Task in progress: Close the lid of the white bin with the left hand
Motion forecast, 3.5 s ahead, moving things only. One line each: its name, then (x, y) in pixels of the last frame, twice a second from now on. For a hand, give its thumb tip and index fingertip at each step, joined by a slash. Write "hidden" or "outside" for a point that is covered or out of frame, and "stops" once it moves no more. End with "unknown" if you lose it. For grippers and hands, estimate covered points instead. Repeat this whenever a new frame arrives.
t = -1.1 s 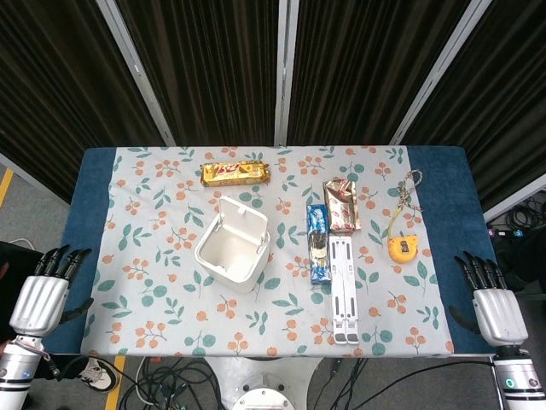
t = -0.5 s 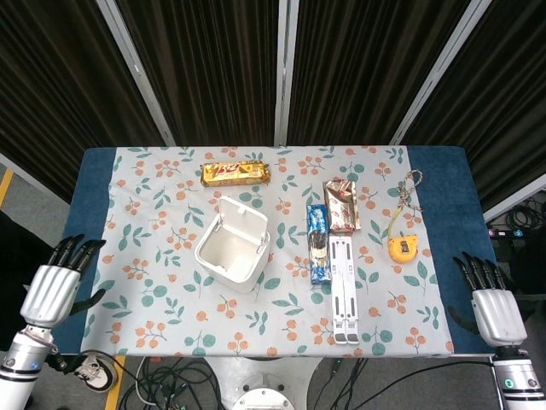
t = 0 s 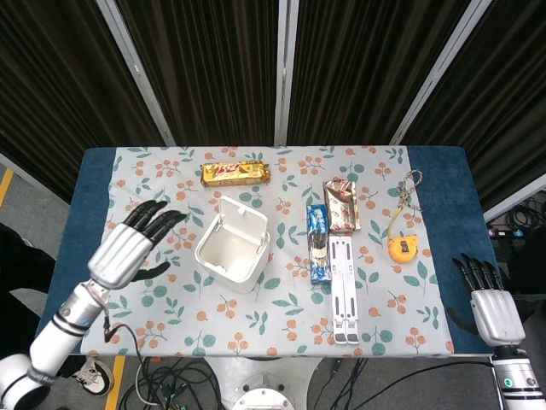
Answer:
white bin lid: (243, 220) (243, 220) (243, 220) (241, 221) (237, 231) (235, 242) (235, 245) (235, 246)
left robot hand: (169, 263)/(186, 214) (227, 251)/(258, 207) (233, 251)/(269, 210) (219, 261)/(254, 219) (205, 277)/(240, 235) (198, 289)/(232, 248) (197, 295)/(229, 255) (197, 297)/(228, 258)

